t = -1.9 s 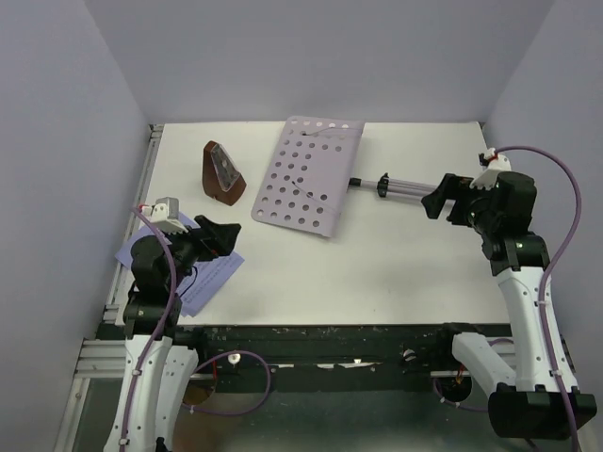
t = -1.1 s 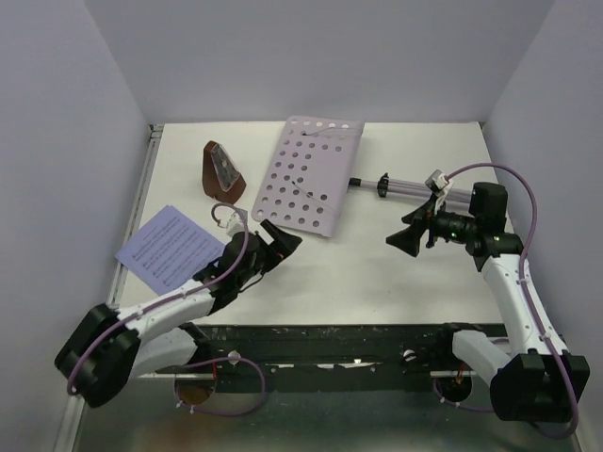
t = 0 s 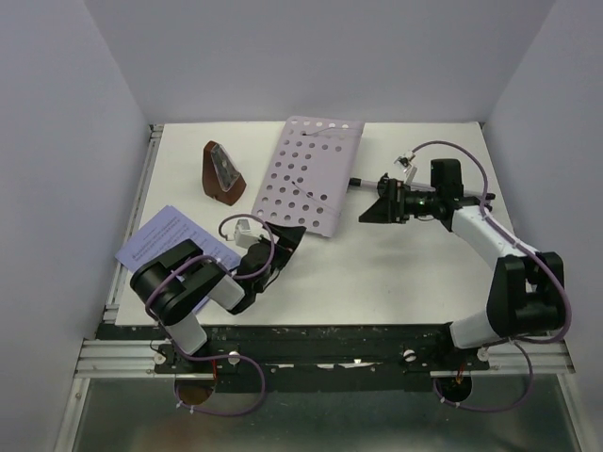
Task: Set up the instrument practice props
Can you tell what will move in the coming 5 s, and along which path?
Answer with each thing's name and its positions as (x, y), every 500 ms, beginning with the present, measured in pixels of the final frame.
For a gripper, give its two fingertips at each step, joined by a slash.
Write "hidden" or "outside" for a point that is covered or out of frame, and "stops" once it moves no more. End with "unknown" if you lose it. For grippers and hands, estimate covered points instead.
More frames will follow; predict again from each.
lilac perforated music stand: (330, 179) (330, 179) (330, 179) (329, 179) (329, 180) (330, 184) (332, 180) (337, 154) (342, 127) (347, 105) (347, 105)
robot's left gripper: (292, 243)/(303, 226) (287, 243)/(298, 227) (286, 250)/(296, 233) (288, 244)/(296, 226) (287, 233)/(293, 215) (291, 220)/(297, 205) (293, 204)/(293, 204) (289, 198)/(289, 198) (292, 167)/(292, 167) (296, 130)/(296, 130) (294, 133)/(294, 133)
robot's right gripper: (360, 219)/(370, 220) (336, 203)/(352, 217) (329, 195)/(340, 209) (330, 192)/(335, 200) (332, 193)/(335, 200) (333, 198)/(336, 205) (332, 198)/(338, 212) (354, 213)/(365, 217) (388, 225)/(403, 202) (400, 216)/(413, 190) (391, 206)/(399, 188)

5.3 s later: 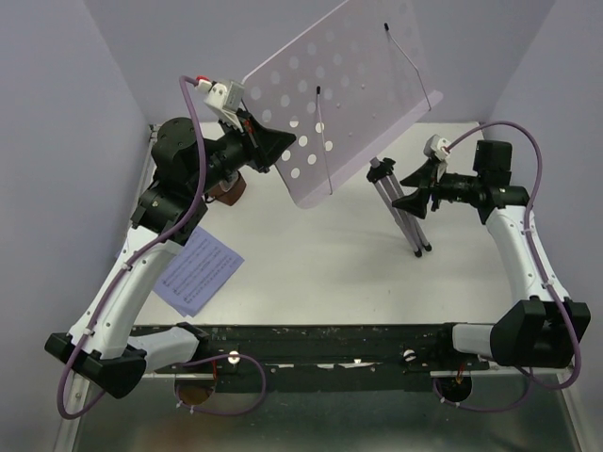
lilac perforated music stand: (348, 105) (348, 106) (341, 104) (331, 99) (341, 95) (348, 94) (340, 93) (341, 92) (352, 93) (366, 93) (394, 99)
robot's left gripper: (293, 134)/(293, 134) (291, 138)/(291, 138) (288, 137)/(288, 137) (263, 127)/(263, 127) (290, 134)/(290, 134) (294, 126)/(294, 126) (293, 125)/(293, 125) (294, 125)/(294, 125) (295, 127)/(295, 127) (291, 122)/(291, 122) (329, 122)/(329, 122)
robot's right gripper: (393, 203)/(401, 183) (393, 200)/(400, 181) (390, 192)/(390, 192) (353, 166)/(353, 166) (356, 183)/(359, 174) (359, 215)/(366, 198) (353, 212)/(358, 201) (363, 202)/(369, 189) (353, 194)/(356, 184) (361, 183)/(361, 183) (406, 202)/(406, 202)

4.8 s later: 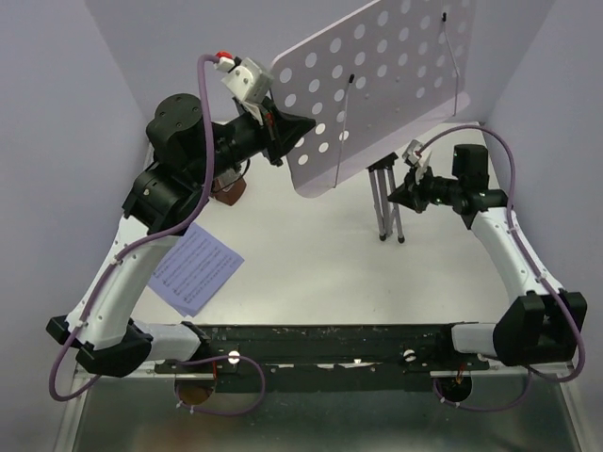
lilac perforated music stand: (374, 93) (418, 105) (462, 117) (495, 129) (501, 128) (506, 127) (508, 119) (506, 108) (503, 96) stops
robot's left gripper: (311, 118)/(311, 118) (341, 125)/(341, 125) (364, 129)/(364, 129) (410, 136)/(410, 136) (433, 134)/(433, 134) (440, 131)/(440, 131) (447, 121)/(447, 121) (443, 109)/(443, 109) (368, 94)/(392, 121) (358, 202)/(373, 231) (401, 203)/(414, 230)
robot's right gripper: (392, 195)/(392, 195) (429, 201)/(429, 201) (459, 207)/(459, 207) (467, 219)/(467, 219) (468, 219)/(468, 219) (463, 231)/(470, 224) (453, 223)/(461, 212) (453, 212)/(454, 209) stops

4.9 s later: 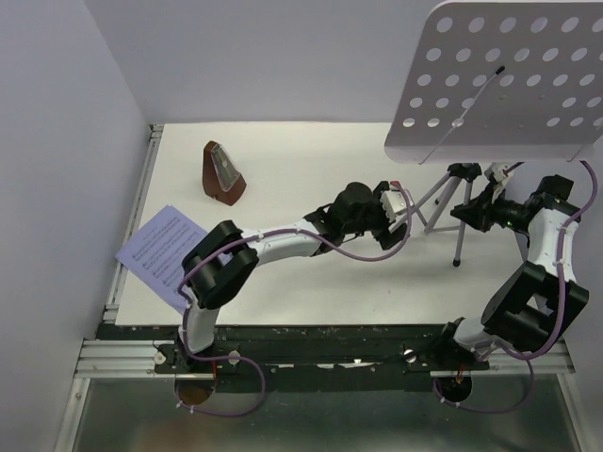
lilac perforated music stand: (503, 96) (503, 96) (497, 98) (489, 101) (484, 113) (471, 129) (474, 128) stops
robot's left gripper: (396, 207)/(408, 235) (407, 210)/(417, 229) (404, 221)/(406, 224) (378, 230)/(379, 233) (365, 248)/(367, 251) (355, 260)/(357, 264) (358, 261)/(361, 265) (344, 265)/(355, 274) (331, 237)/(351, 257) (343, 235)/(353, 266) (348, 268)/(355, 291)
robot's right gripper: (452, 212)/(453, 210) (451, 212)/(453, 210) (448, 214)/(449, 212) (432, 226)/(433, 224) (433, 245)/(434, 242) (427, 253)/(428, 250) (427, 254)/(429, 252) (426, 273)/(432, 265) (434, 274)/(447, 252) (437, 290)/(445, 269) (437, 287)/(439, 282)

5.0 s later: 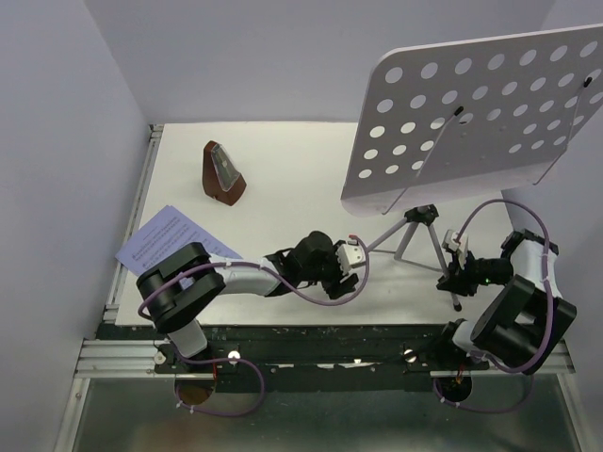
lilac perforated music stand: (477, 130) (478, 116) (475, 107) (473, 103) (482, 104) (475, 110) (462, 102) (462, 102) (458, 100) (387, 72) (359, 59)
robot's left gripper: (348, 268)/(355, 289) (352, 264)/(354, 267) (349, 234)/(351, 237) (342, 252)/(344, 255) (332, 257)/(335, 260) (335, 261)/(337, 264) (315, 251)/(326, 257) (330, 231)/(340, 251) (327, 246)/(333, 254) (302, 224)/(306, 227) (291, 212)/(299, 216)
robot's right gripper: (437, 287)/(439, 282) (438, 282)/(439, 278) (436, 251)/(437, 249) (443, 268)/(444, 265) (449, 277)/(451, 274) (451, 280)/(452, 277) (471, 290)/(483, 274) (457, 256)/(474, 229) (458, 249)/(476, 223) (446, 254)/(461, 228) (418, 250)/(427, 227)

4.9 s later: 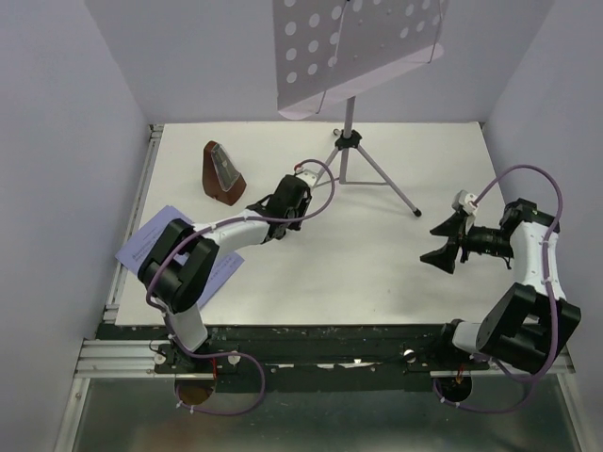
lilac perforated music stand: (356, 58) (367, 62) (366, 63) (366, 66) (368, 79) (370, 85) (373, 88) stops
robot's left gripper: (290, 214)/(298, 217) (285, 210)/(303, 219) (264, 215)/(292, 223) (260, 245)/(285, 250) (272, 250)/(295, 253) (284, 237)/(305, 243) (277, 226)/(300, 240) (264, 234)/(288, 250) (266, 237)/(290, 252) stops
robot's right gripper: (421, 256)/(431, 232) (408, 218)/(418, 195) (392, 204)/(401, 186) (391, 203)/(392, 200) (388, 235)/(389, 232) (383, 259)/(391, 243) (378, 217)/(386, 202) (370, 176)/(375, 177) (362, 180)/(364, 183) (360, 179)/(360, 181) (362, 178)/(366, 196)

